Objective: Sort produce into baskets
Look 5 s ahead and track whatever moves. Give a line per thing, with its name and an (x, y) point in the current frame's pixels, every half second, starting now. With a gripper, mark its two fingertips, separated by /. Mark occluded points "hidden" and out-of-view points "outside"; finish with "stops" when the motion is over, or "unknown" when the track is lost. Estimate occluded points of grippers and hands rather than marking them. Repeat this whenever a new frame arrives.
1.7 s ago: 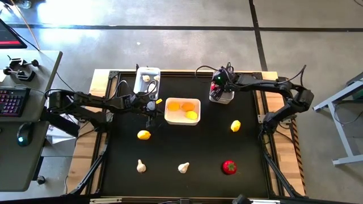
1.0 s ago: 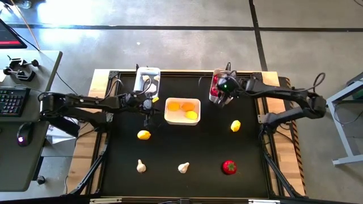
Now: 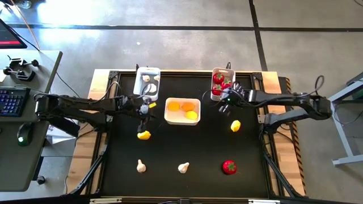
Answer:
white garlic bulb: (141, 167) (141, 167) (141, 167) (141, 167) hidden hidden (151, 127) (150, 89) (147, 80) stops
left gripper: (157, 118)/(157, 116) (144, 138)/(146, 135) (134, 161)/(143, 152) (134, 169)/(146, 160) (137, 169)/(145, 163) (141, 161)/(146, 156) (150, 130)/(152, 124) (151, 92)/(149, 86) (149, 84)/(145, 78) (150, 84)/(145, 78) (154, 86)/(146, 79)
right gripper: (219, 100)/(217, 104) (216, 104)/(215, 107) (215, 107)/(214, 111) (214, 110)/(213, 113) (214, 110)/(213, 114) (214, 110)/(213, 114) (214, 109)/(213, 113) (214, 105)/(213, 108) (211, 98)/(210, 100) stops

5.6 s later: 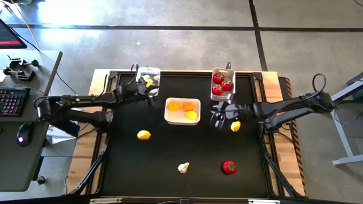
yellow lemon: (235, 126) hidden hidden hidden (202, 117) (179, 111) (178, 113) stops
left gripper: (158, 91)/(154, 83) (159, 94)/(155, 86) (160, 97)/(156, 89) (160, 99)/(157, 92) (159, 100)/(157, 95) stops
right gripper: (213, 106)/(211, 113) (222, 111)/(219, 119) (230, 117)/(228, 126) (231, 120)/(229, 129) (202, 112)/(201, 122) (179, 106)/(178, 116) (178, 108)/(176, 118) (178, 106)/(176, 120) (187, 118)/(187, 131) (202, 134)/(207, 148) (219, 151)/(229, 162)

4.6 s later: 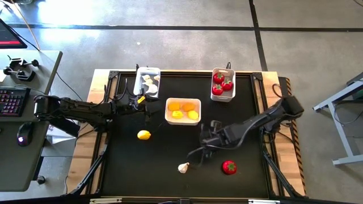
red tomato: (229, 167) (229, 167) (229, 167) (229, 167) hidden hidden hidden (224, 87) (226, 87) stops
right gripper: (205, 138)/(210, 151) (223, 155)/(233, 165) (224, 160)/(237, 171) (223, 162)/(235, 172) (224, 162)/(234, 172) (219, 140)/(224, 151) (221, 104)/(220, 116) (226, 82)/(221, 93) (229, 82)/(223, 94) stops

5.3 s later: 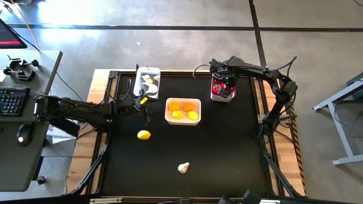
right gripper: (230, 83)/(225, 95) (230, 85)/(225, 97) (230, 86)/(225, 97) (230, 86)/(223, 97) (223, 81)/(216, 93) (208, 101)/(206, 115) (195, 135)/(201, 145) (186, 156)/(196, 163) (179, 163)/(189, 171) (179, 163)/(187, 169) (178, 161)/(184, 167)

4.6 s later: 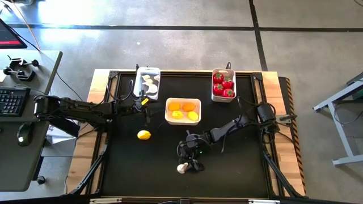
white garlic bulb: (182, 168) (180, 165) (178, 156) (176, 143) (173, 126) (171, 109) (170, 105) (170, 107) (170, 108) (170, 108) (158, 98)
left gripper: (161, 102)/(159, 99) (161, 102)/(159, 99) (161, 102)/(159, 99) (161, 102)/(159, 98) (160, 102)/(158, 98) (160, 101)/(158, 98) (165, 107)/(163, 99) (172, 113)/(169, 101) (172, 113)/(171, 102) (172, 112)/(171, 104) (160, 102)/(158, 95)
right gripper: (179, 163)/(187, 169) (178, 161)/(184, 167) (177, 152)/(181, 159) (175, 139)/(179, 146) (174, 123)/(176, 129) (173, 106)/(173, 112) (172, 103)/(172, 108) (172, 104)/(172, 109) stops

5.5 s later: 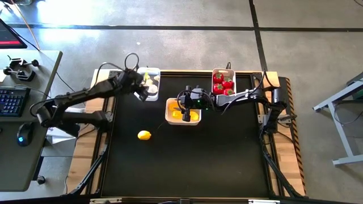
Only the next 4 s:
left gripper: (147, 91)/(144, 84) (149, 86)/(144, 80) (148, 90)/(142, 84) (150, 92)/(142, 84) (153, 99)/(148, 89) (153, 113)/(150, 102) (147, 116)/(145, 107) (145, 114)/(143, 108) (145, 112)/(143, 108)
right gripper: (173, 104)/(172, 111) (173, 106)/(172, 110) (173, 106)/(172, 110) (174, 106)/(173, 110) (173, 107)/(173, 111) (171, 112)/(171, 118) (164, 123)/(166, 135) (152, 128)/(154, 141) (142, 131)/(143, 144)

